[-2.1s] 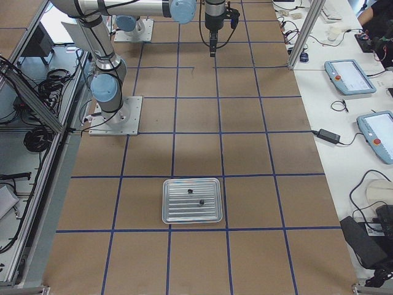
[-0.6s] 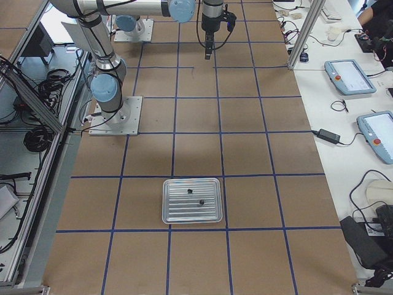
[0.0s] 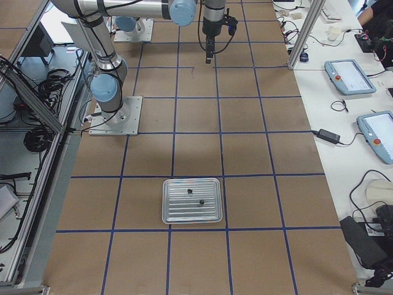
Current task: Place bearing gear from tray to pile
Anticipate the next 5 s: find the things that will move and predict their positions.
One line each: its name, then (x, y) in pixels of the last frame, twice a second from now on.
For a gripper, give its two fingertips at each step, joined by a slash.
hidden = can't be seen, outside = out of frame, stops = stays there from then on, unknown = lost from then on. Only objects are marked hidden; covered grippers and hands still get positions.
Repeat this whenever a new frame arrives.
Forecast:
small black bearing gear: (190, 191) (190, 191) (190, 191) (190, 191) hidden hidden hidden hidden hidden (214, 132) (212, 106)
robot's right gripper: (208, 52)/(208, 63) (208, 87)/(211, 103) (199, 143)/(206, 162) (188, 180)/(194, 198) (185, 184)/(190, 202) (185, 185)/(190, 201) (186, 187)/(189, 199) (188, 191)/(189, 195) (196, 183)/(196, 185) (211, 137)/(211, 139) (213, 93)/(213, 95)

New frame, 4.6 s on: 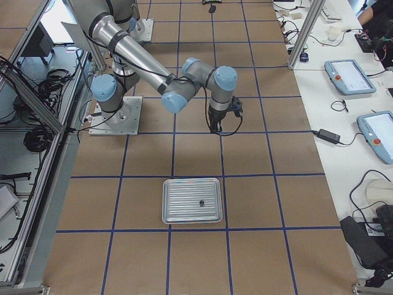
small black bearing gear: (214, 132) (211, 101) (208, 70) (207, 64) (208, 66) (208, 66) (208, 66) hidden (208, 66) (208, 66) hidden
robot's left gripper: outside outside outside outside outside outside (217, 5)/(218, 13) (217, 39)/(218, 47) (209, 53)/(210, 62) (210, 57)/(211, 67) (209, 61)/(210, 69)
robot's right gripper: (212, 129)/(213, 131) (213, 86)/(213, 88) (206, 64)/(206, 65) (204, 62)/(204, 64) (204, 63)/(204, 66) (212, 60)/(213, 71) (217, 84)/(221, 97) (213, 127)/(219, 143) (212, 174)/(221, 191) (204, 191)/(214, 209) (201, 194)/(209, 210)

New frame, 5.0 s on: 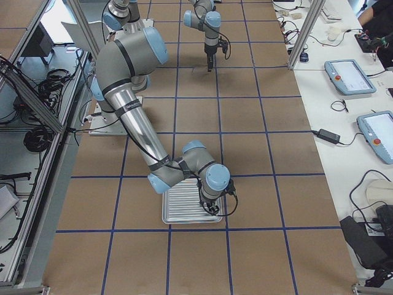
small black bearing gear: hidden hidden (212, 59) (216, 34) (218, 18) hidden hidden hidden hidden hidden hidden
small black bearing gear: (201, 202) hidden hidden hidden (212, 175) (213, 127) (214, 80) (213, 61) (211, 62) (208, 65) (208, 65)
robot's left gripper: (209, 61)/(210, 69) (208, 64)/(209, 70) (211, 63)/(211, 65) (220, 39)/(220, 40) (213, 6)/(213, 7) outside/(206, 1) (203, 3)/(203, 4) (204, 1)/(203, 5) outside outside/(212, 2) (213, 4)/(213, 12)
robot's right gripper: (201, 194)/(209, 210) (199, 194)/(205, 210) (200, 201)/(202, 206) (200, 200)/(202, 205) (211, 164)/(213, 169) (217, 108)/(217, 112) (215, 68)/(215, 71) (214, 56)/(214, 58) (210, 60)/(210, 62) (209, 60)/(209, 65) (217, 51)/(217, 62)

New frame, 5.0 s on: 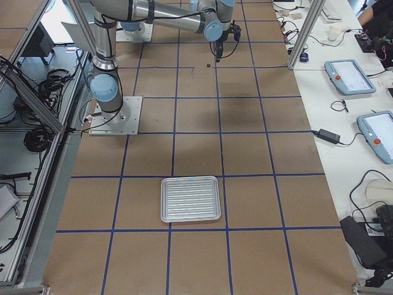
robot's left gripper: (213, 4)/(213, 12) (209, 28)/(210, 35) (207, 52)/(208, 59) (209, 59)/(210, 65) (205, 61)/(206, 66) (209, 62)/(209, 63) (209, 63)/(209, 64) (210, 62)/(210, 63) (209, 60)/(210, 66) (209, 61)/(210, 69) (209, 63)/(210, 65)
robot's right gripper: (217, 51)/(217, 62) (213, 44)/(214, 55) (211, 36)/(210, 48) (209, 35)/(209, 47) (213, 35)/(212, 47) stops

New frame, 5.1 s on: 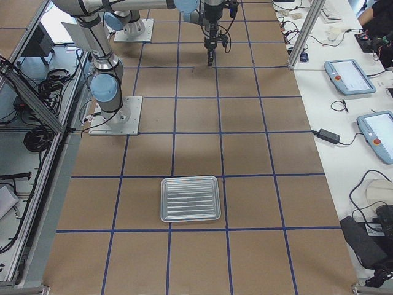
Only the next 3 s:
robot's left gripper: (210, 61)/(210, 63) (215, 32)/(215, 35) (209, 4)/(209, 6) (204, 4)/(203, 6) (207, 3)/(206, 6) outside outside

